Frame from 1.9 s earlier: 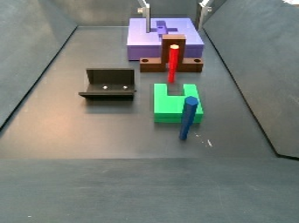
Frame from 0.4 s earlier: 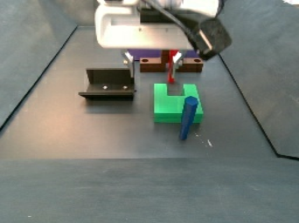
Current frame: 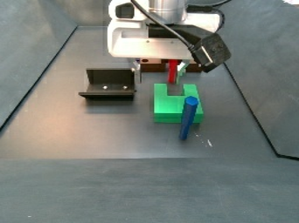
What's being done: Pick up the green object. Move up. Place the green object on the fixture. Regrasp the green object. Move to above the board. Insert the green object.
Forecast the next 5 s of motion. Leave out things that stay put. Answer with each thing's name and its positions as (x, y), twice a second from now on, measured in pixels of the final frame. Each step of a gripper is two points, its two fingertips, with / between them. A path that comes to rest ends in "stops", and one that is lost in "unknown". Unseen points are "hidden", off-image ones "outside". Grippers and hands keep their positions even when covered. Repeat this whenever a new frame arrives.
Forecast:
green U-shaped block: (178, 104) (178, 104) (178, 104) (178, 104) (177, 104) (175, 103) (174, 103) (174, 103) (176, 88) (172, 86) (153, 76)
gripper: (139, 80)/(173, 82) (136, 85)/(170, 87) (138, 90)/(170, 91) (139, 92)/(171, 93) (146, 93)/(166, 93) (150, 92)/(164, 92) (149, 92)/(163, 92) (149, 92)/(163, 93) (149, 77)/(164, 77) (147, 75)/(162, 76) (130, 74)/(145, 75)

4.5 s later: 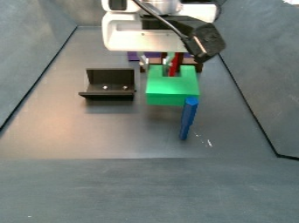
green U-shaped block: (172, 86) (153, 76) (134, 65) (119, 61) (111, 59) (113, 55) (112, 55) (108, 60) (105, 66) (109, 71) (111, 74)
gripper: (147, 75)/(162, 76) (130, 74)/(145, 75) (112, 54)/(127, 56) (100, 46)/(115, 48) (93, 47)/(108, 49) (93, 40)/(109, 40) (89, 42)/(105, 42) (85, 46)/(100, 47) (82, 48)/(97, 49) (86, 55)/(102, 55) (89, 57)/(105, 58)

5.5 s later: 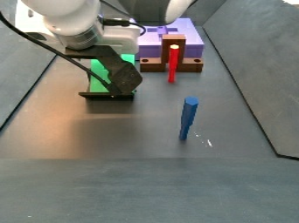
gripper: (78, 57)/(112, 59) (71, 50)/(105, 52) (68, 29)/(105, 32) (64, 25)/(101, 26) (65, 23)/(103, 23) (68, 21)/(106, 22) (72, 30)/(110, 29) (69, 39)/(106, 38) (70, 56)/(106, 54) (75, 68)/(110, 66) (77, 70)/(111, 68)

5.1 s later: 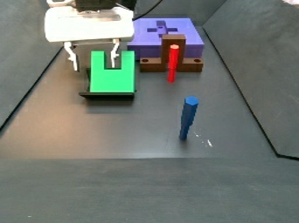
green U-shaped block: (113, 73) (113, 73) (111, 72) (109, 71) (109, 72) (108, 71) (100, 34) hidden hidden hidden hidden
gripper: (77, 70)/(111, 68) (78, 71)/(112, 68) (78, 71)/(112, 69) (87, 70)/(102, 69) (86, 70)/(101, 69) (85, 69)/(100, 69) (74, 34)/(91, 34) outside outside outside outside

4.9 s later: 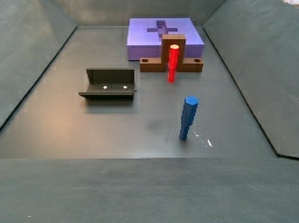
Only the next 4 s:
green U-shaped block: hidden hidden hidden (167, 1) (165, 6) (164, 12) (164, 15) (163, 19) (164, 22)
gripper: outside outside outside outside outside (146, 7)/(158, 7) (147, 10)/(158, 10) (145, 13)/(156, 13) (146, 25)/(157, 25)

